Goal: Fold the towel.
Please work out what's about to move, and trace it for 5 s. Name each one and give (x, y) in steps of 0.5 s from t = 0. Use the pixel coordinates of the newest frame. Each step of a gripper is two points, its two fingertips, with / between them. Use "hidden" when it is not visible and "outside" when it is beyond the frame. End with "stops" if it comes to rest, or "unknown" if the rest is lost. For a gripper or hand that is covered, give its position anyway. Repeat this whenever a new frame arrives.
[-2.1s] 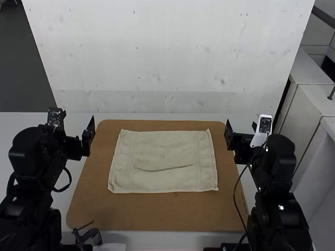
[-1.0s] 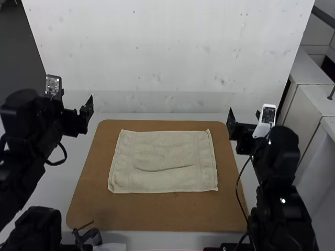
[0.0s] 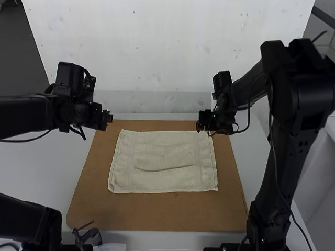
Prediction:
beige towel: (163, 162) (163, 162) (163, 162) (163, 162) (163, 161) (165, 157) (168, 137) (168, 133) (167, 146) (168, 152) (168, 153)
left gripper: (90, 119)/(112, 118) (97, 124)/(118, 124) (104, 129)/(124, 129) (110, 135)/(129, 138) (114, 139)/(128, 141) (121, 132)/(124, 133) (121, 111)/(124, 112) (118, 111)/(122, 113) (116, 136)/(119, 138) (117, 150)/(120, 152) (118, 153)/(121, 154)
right gripper: (198, 132)/(216, 133) (200, 134)/(212, 135) (202, 136)/(208, 136) (204, 137)/(206, 137) (204, 137)/(206, 137) (205, 133)/(208, 134) (207, 111)/(210, 111) (209, 112)/(212, 113) (210, 136)/(213, 136) (210, 146)/(214, 146) (209, 145)/(212, 146)

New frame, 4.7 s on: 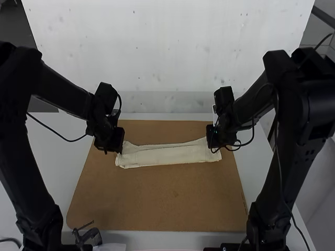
beige towel: (168, 154) (168, 153) (169, 153) (170, 153) (172, 153) (195, 149) (204, 145) (197, 145) (193, 146) (188, 146) (187, 146)
left gripper: (118, 153)/(121, 154) (118, 153)/(121, 154) (106, 143)/(118, 141) (94, 132)/(115, 128) (85, 127)/(113, 119) (85, 128)/(113, 120) (84, 131)/(111, 122) (81, 133)/(109, 123) (79, 134)/(106, 123) (76, 135)/(103, 123) (76, 137)/(102, 124)
right gripper: (209, 148)/(213, 148) (208, 144)/(212, 144) (210, 144)/(213, 145) (211, 146)/(214, 146) (214, 147)/(216, 147) (236, 142)/(239, 142) (227, 130)/(230, 130) (204, 124)/(207, 124) (191, 123)/(195, 124) (178, 122)/(183, 123) (176, 133)/(182, 134)

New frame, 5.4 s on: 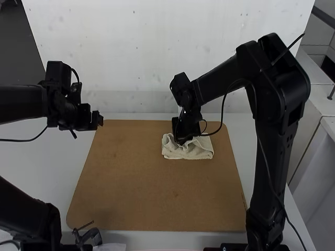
left gripper: (76, 138)/(103, 125) (76, 138)/(103, 124) (75, 138)/(102, 124) (75, 138)/(102, 124) (75, 138)/(103, 123) (75, 137)/(103, 121) (74, 135)/(102, 117) (72, 133)/(102, 110) (72, 116)/(101, 105) (70, 102)/(100, 100) (65, 100)/(93, 102)
right gripper: (177, 144)/(183, 145) (178, 143)/(183, 143) (176, 147)/(180, 147) (175, 150)/(178, 149) (166, 152)/(169, 152) (170, 141)/(178, 141) (185, 119)/(201, 121) (214, 102)/(234, 109) (237, 92)/(262, 100) (239, 92)/(267, 98) (239, 91)/(268, 96)

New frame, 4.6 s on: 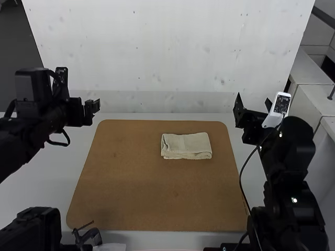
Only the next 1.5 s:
left gripper: (70, 99)/(99, 99) (63, 100)/(92, 103) (65, 111)/(92, 115) (68, 118)/(95, 124)
right gripper: (239, 93)/(267, 98) (239, 90)/(268, 96) (237, 97)/(265, 102) (234, 107)/(260, 112)

